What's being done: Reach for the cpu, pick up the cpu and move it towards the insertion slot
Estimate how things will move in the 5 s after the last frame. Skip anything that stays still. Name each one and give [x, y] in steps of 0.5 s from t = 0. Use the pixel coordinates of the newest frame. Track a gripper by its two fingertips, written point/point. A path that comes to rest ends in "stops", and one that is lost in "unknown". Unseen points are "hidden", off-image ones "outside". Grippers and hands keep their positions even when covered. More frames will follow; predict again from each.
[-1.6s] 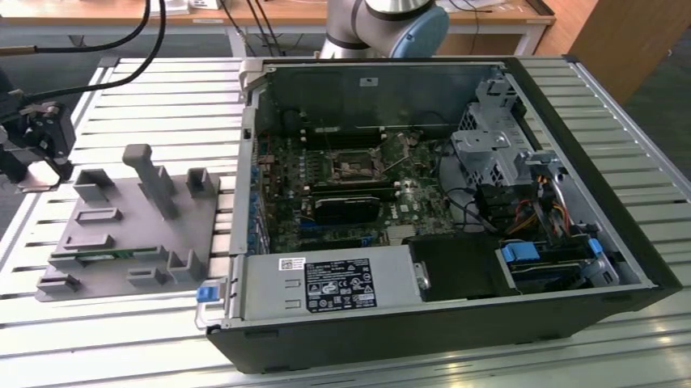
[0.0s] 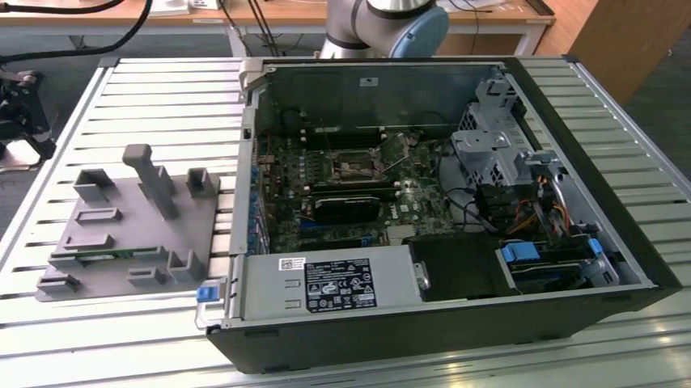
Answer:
square silver CPU chip: [17, 155] [12, 145] [6, 134] [0, 124] [4, 123] [9, 122] [22, 122] [35, 121] [48, 121] [63, 121] [77, 121]
gripper: [51, 151]/[8, 153] [41, 139]/outside [28, 124]/outside [23, 117]/outside [30, 117]/outside [41, 117]/outside [56, 116]/[8, 118] [68, 116]/[21, 118] [81, 115]/[35, 118] [94, 115]/[48, 117] [108, 115]/[62, 117]

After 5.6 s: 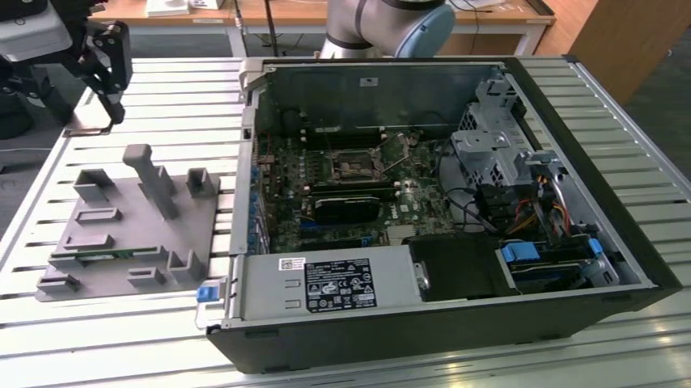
square silver CPU chip: [90, 120] [99, 120] [108, 119] [116, 119] [123, 119] [130, 119] [137, 118] [145, 117] [155, 117] [165, 116] [177, 116]
gripper: [120, 114]/[75, 116] [130, 114]/[85, 116] [138, 114]/[93, 115] [146, 113]/[101, 115] [153, 113]/[109, 115] [159, 113]/[115, 115] [166, 112]/[122, 114] [174, 112]/[131, 114] [183, 112]/[140, 114] [194, 111]/[151, 113] [205, 111]/[162, 113]

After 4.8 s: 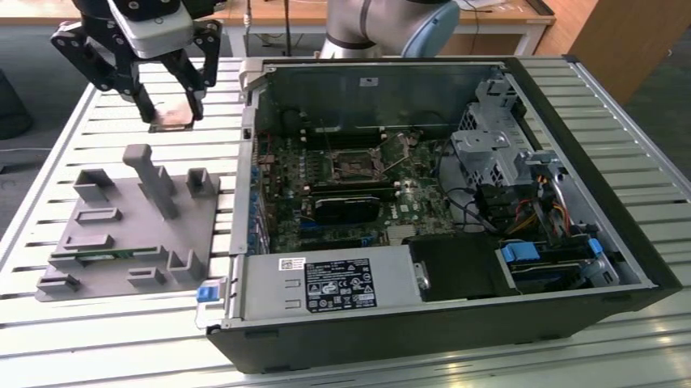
square silver CPU chip: [172, 116] [185, 115] [199, 113] [214, 112] [230, 110] [246, 108] [260, 106] [271, 102] [282, 99] [293, 95] [299, 91]
gripper: [200, 111]/[158, 113] [213, 110]/[170, 112] [226, 108]/[185, 110] [240, 107]/[199, 109] [256, 105]/[215, 107] [271, 104]/[231, 106] [285, 102]/[246, 104] [297, 98]/[258, 100] [308, 95]/[270, 96] [317, 92]/[280, 93] [322, 87]/[285, 88]

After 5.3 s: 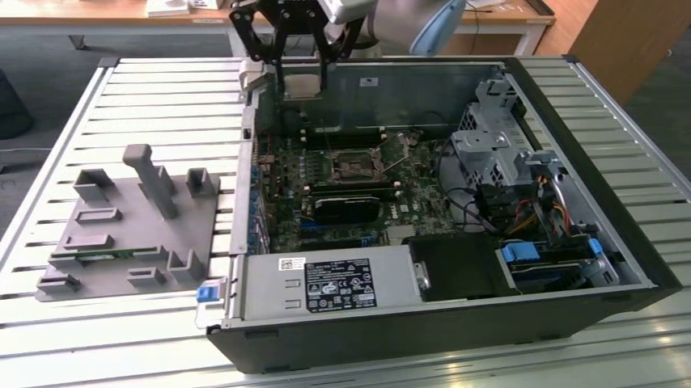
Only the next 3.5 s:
square silver CPU chip: [301, 87] [307, 81] [317, 77] [328, 74] [340, 74] [351, 74] [363, 74] [374, 74]
gripper: [323, 83]/[287, 84] [328, 77]/[293, 79] [337, 74]/[302, 75] [350, 72]/[316, 73] [366, 72]/[332, 73] [381, 72]/[348, 73] [392, 71]/[359, 73] [394, 71]/[361, 73]

